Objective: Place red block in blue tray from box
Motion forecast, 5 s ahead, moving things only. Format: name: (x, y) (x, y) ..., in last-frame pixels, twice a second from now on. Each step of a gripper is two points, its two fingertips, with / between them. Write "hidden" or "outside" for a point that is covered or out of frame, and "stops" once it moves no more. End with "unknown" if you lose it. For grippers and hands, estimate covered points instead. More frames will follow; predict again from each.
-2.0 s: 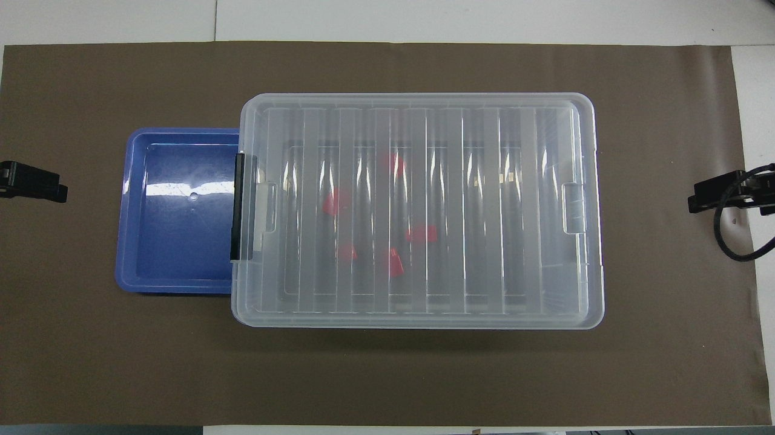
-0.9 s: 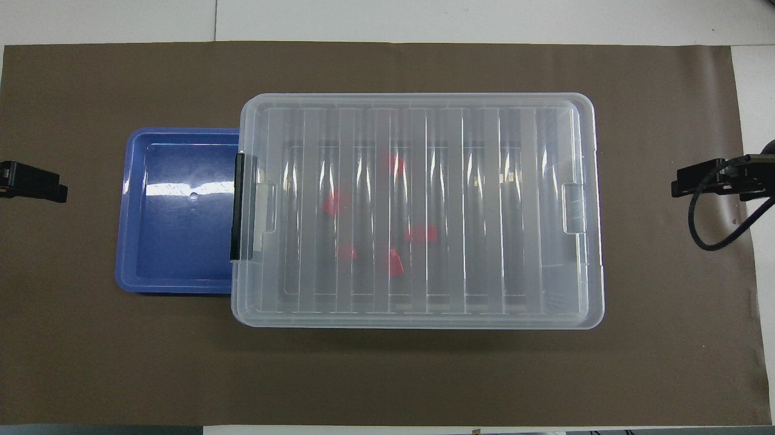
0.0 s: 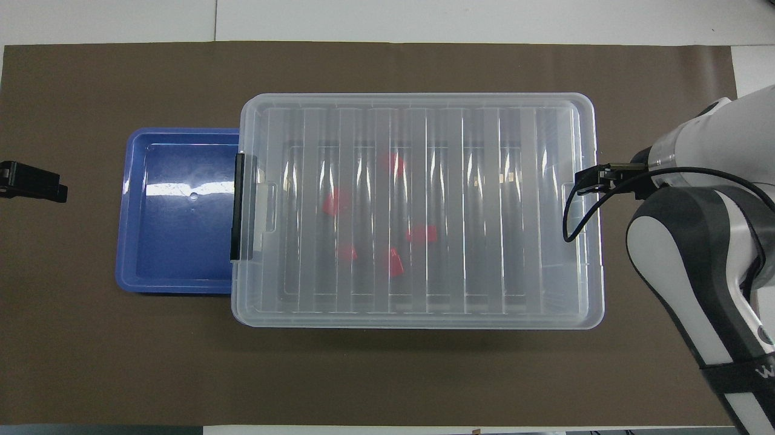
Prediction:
clear plastic box lid: (419, 209) (419, 209) (421, 209) (456, 210) (488, 211) (508, 211) (525, 211) stops
robot's left gripper: (54, 192)/outside (55, 195)/outside (83, 198)/(16, 195) (136, 204)/(72, 195) (205, 207)/(144, 196) (258, 203)/(201, 194) (306, 197)/(255, 190) (321, 197)/(274, 190) (325, 194)/(279, 187) (330, 206)/(286, 199) (332, 206)/(289, 199)
robot's right gripper: (637, 191)/(584, 187) (630, 199)/(579, 195) (640, 202)/(589, 197) (678, 200)/(627, 198) (707, 201)/(656, 201) (734, 202)/(683, 206) (744, 204)/(694, 208) (746, 204)/(696, 208) (761, 186)/(704, 191) (765, 190)/(701, 192) (761, 187)/(698, 188)

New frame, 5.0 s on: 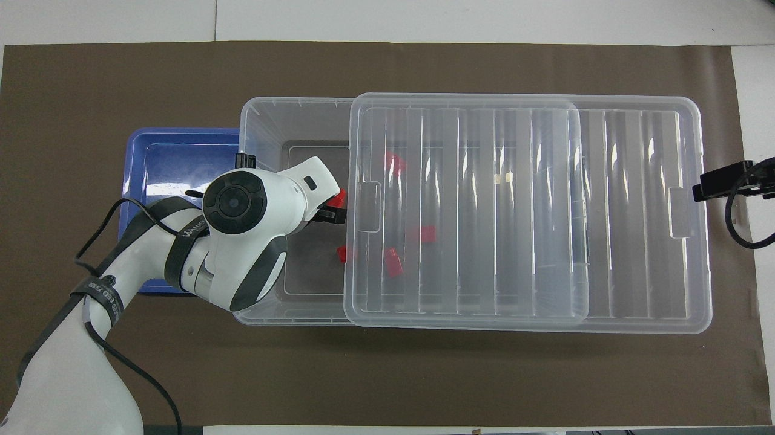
red block: (333, 202) hidden hidden hidden hidden hidden hidden (298, 190) (158, 182) (135, 185) (162, 194)
robot's left gripper: (333, 206)/(289, 198) (346, 209)/(304, 200) (353, 209)/(312, 200) (345, 209)/(329, 205) (335, 201)/(319, 198) (327, 197)/(311, 193) (309, 192)/(291, 189) (244, 207)/(223, 205) (157, 200)/(136, 201) (144, 200)/(125, 201) (169, 207)/(153, 207)
robot's right gripper: (759, 185)/(696, 186) (714, 193)/(659, 191) (728, 199)/(676, 202) (738, 202)/(688, 208) (744, 202)/(693, 209) (744, 202)/(693, 209) (746, 201)/(695, 208) (763, 196)/(709, 204) (770, 192)/(709, 197) (756, 195)/(691, 196) (755, 202)/(689, 202)

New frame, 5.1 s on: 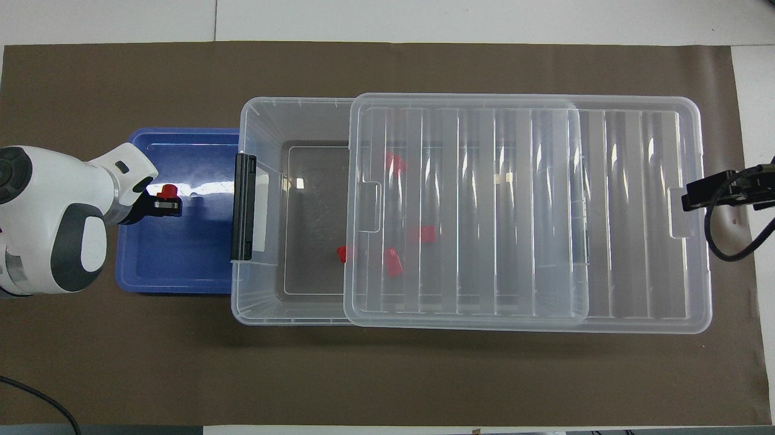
clear plastic box lid: (527, 211) (527, 211) (527, 211) (527, 211) (527, 211) (527, 211) (527, 211) (527, 211) (527, 211) (524, 211) (510, 210)
red block: (167, 196) (183, 198) stops
robot's left gripper: (173, 207)/(157, 207) (188, 207)/(173, 207) (199, 204)/(174, 204) (191, 194)/(146, 193) (138, 186)/(82, 184) (77, 184)/(11, 184) (63, 193)/outside (65, 200)/outside stops
robot's right gripper: (755, 202)/(690, 202) (752, 201)/(687, 202) (752, 201)/(687, 202) (752, 201)/(687, 202) (752, 200)/(687, 202) (759, 190)/(708, 194) (767, 210)/(765, 210) (728, 205)/(728, 205) (716, 206)/(715, 206) (712, 206)/(712, 206) (687, 201)/(687, 201)

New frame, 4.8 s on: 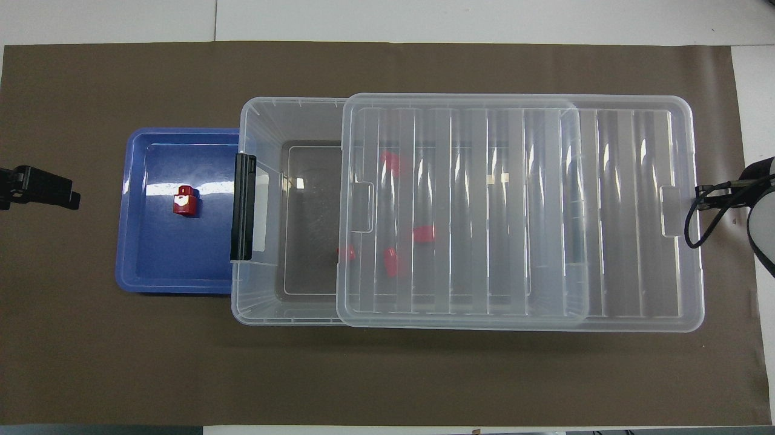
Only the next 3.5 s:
clear plastic box lid: (519, 210) (491, 209) (452, 209) (420, 209) stops
robot's right gripper: (699, 203)/(699, 203) (664, 199)/(664, 199) (624, 198)/(624, 198) (602, 199)/(602, 199) (606, 201)/(605, 201) (675, 196)/(648, 192) (730, 198)/(663, 188) (739, 201)/(673, 189)

